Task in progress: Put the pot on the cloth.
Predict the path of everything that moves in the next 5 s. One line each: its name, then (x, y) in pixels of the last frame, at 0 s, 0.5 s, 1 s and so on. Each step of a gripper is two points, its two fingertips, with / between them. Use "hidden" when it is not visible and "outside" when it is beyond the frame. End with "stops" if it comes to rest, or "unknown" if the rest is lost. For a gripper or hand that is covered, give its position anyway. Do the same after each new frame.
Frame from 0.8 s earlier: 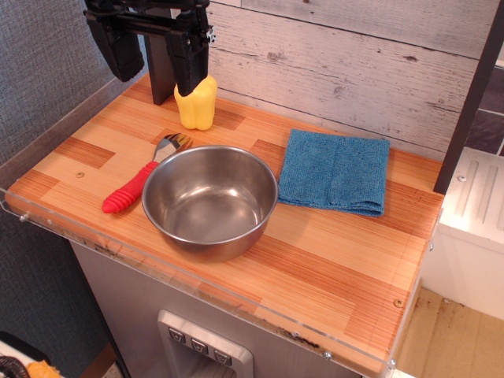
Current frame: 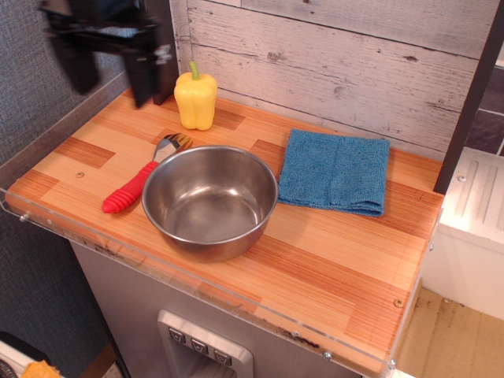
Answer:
steel pot: (210, 203) (210, 203) (210, 203) (210, 204) (209, 204) (235, 185) (261, 165) (286, 146) (323, 134) (340, 140) (342, 154)
black robot gripper: (85, 92)/(143, 106) (92, 127)/(147, 142) (98, 162)/(151, 178) (111, 184)/(160, 203) (139, 196)/(161, 204) (165, 170)/(184, 177) (191, 143)/(206, 149) (217, 117)/(229, 122) (258, 111)/(269, 114) (276, 117)/(291, 119) (275, 126)/(299, 128)

